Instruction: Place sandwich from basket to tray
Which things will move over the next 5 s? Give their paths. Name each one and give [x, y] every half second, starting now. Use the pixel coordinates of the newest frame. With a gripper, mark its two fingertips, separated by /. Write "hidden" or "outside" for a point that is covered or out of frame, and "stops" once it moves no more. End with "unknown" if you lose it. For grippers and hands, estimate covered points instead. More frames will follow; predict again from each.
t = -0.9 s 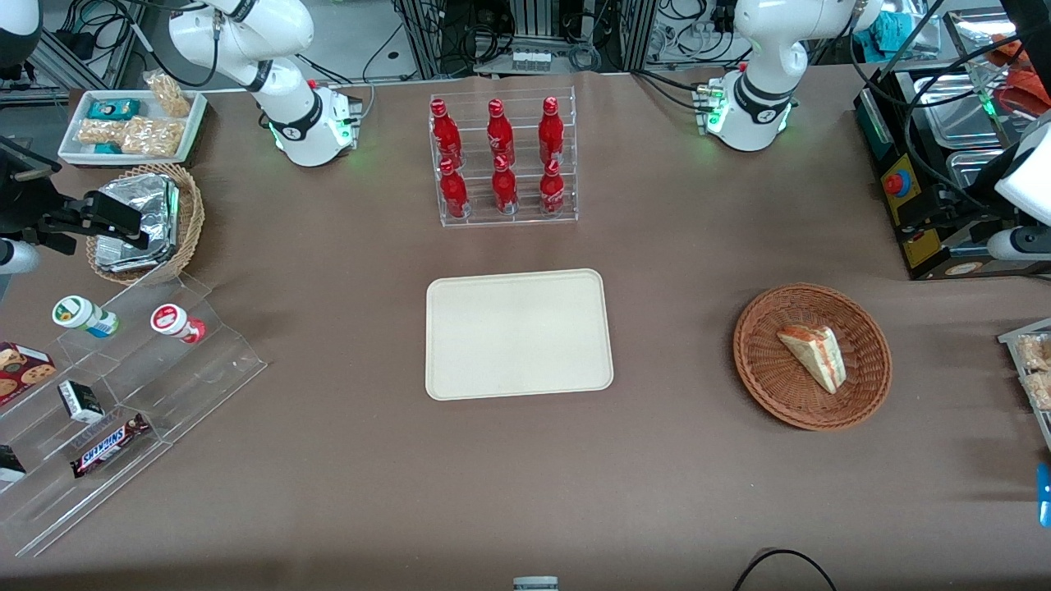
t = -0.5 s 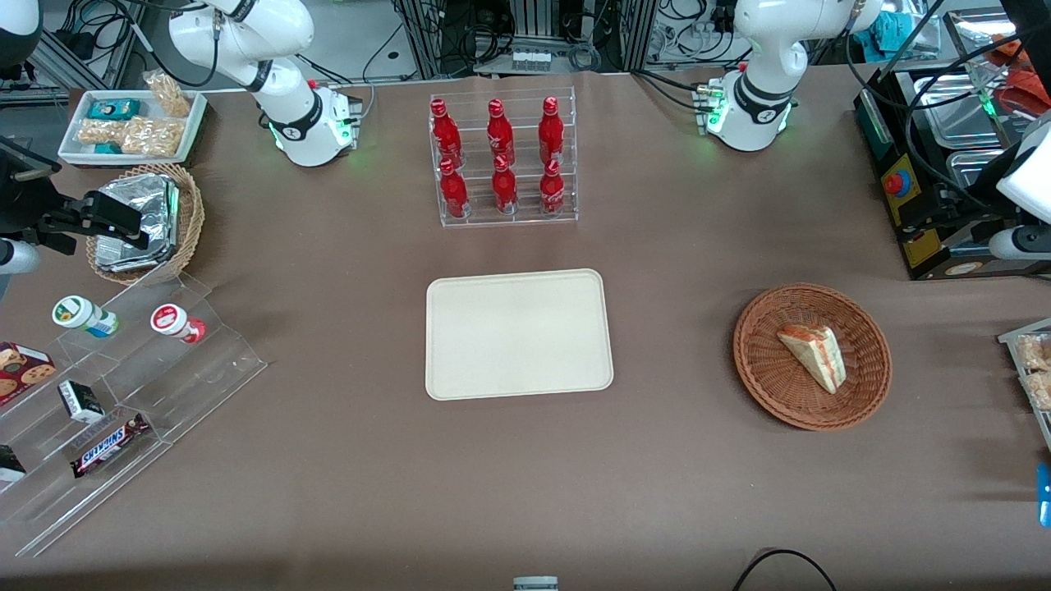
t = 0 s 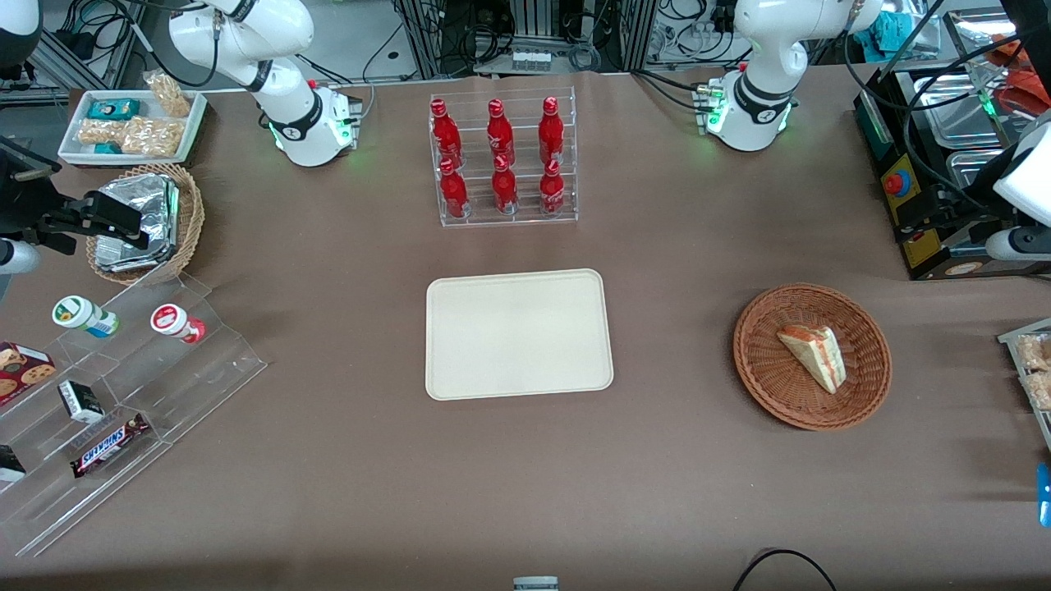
wedge sandwich: [815, 355] [815, 355] [815, 355] [815, 355] [815, 355] [813, 352] [779, 346] [666, 343] [571, 337] [525, 334] [512, 337]
gripper: [899, 237]/[968, 237] [886, 242]/[951, 242] [837, 301]/[889, 299] [822, 335]/[866, 323] [814, 358]/[842, 328] [804, 349]/[818, 334] [782, 332]/[789, 329] [663, 320]/[671, 319] [561, 318]/[568, 316] [519, 316]/[525, 314] [505, 321]/[518, 319]

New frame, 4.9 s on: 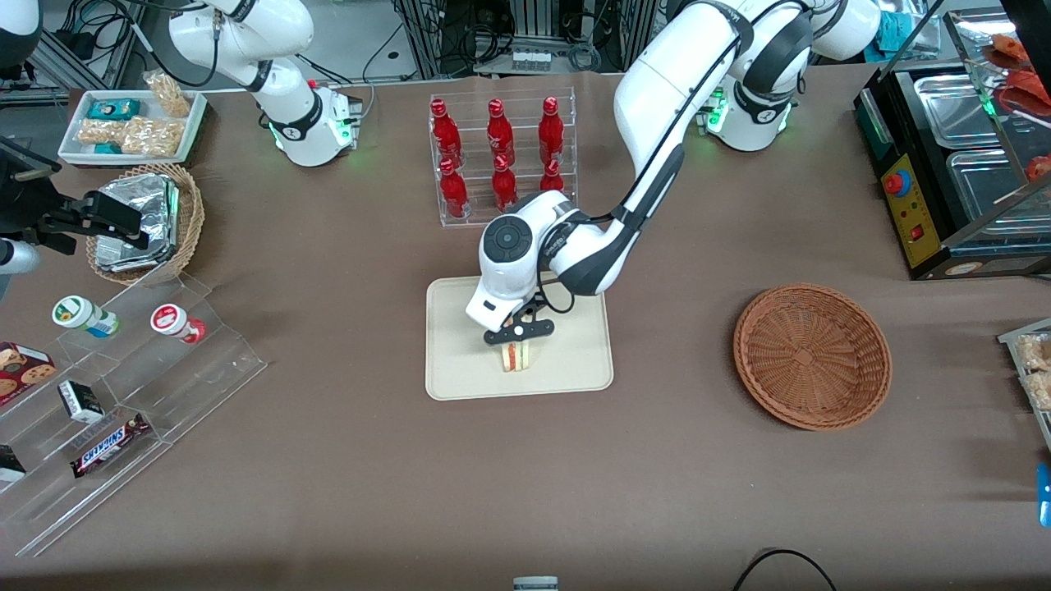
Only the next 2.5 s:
gripper: [508, 321]/[516, 319] [489, 316]/[528, 309] [537, 298]/[586, 287] [657, 304]/[709, 297] [756, 274]/[813, 273] [832, 244]/[895, 248]

